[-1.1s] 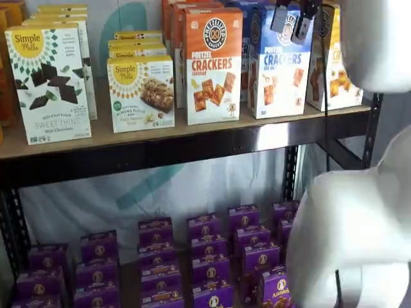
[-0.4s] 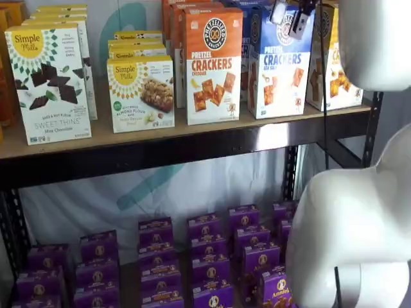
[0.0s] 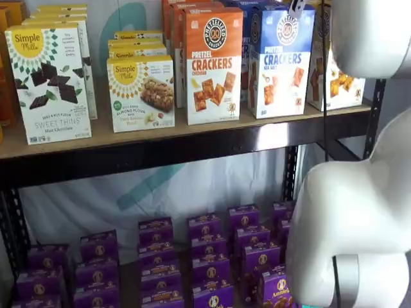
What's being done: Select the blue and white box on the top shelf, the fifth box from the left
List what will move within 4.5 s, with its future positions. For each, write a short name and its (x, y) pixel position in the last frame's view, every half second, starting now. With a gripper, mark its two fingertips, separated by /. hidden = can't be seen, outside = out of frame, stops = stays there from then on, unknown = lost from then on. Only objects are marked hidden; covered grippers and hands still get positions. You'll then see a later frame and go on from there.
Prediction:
blue and white pretzel crackers box: (280, 62) (280, 62) (280, 62) (280, 62) (280, 62) (280, 62) (280, 62) (281, 62) (285, 62) (288, 62)
black robot gripper: (281, 4)/(293, 17) (284, 4)/(289, 11) (283, 14)/(287, 19) (283, 26)/(288, 31) (283, 32)/(290, 38) (283, 35)/(291, 42) (283, 36)/(290, 42) (283, 36)/(290, 42) (287, 33)/(294, 39) (291, 31)/(299, 37)

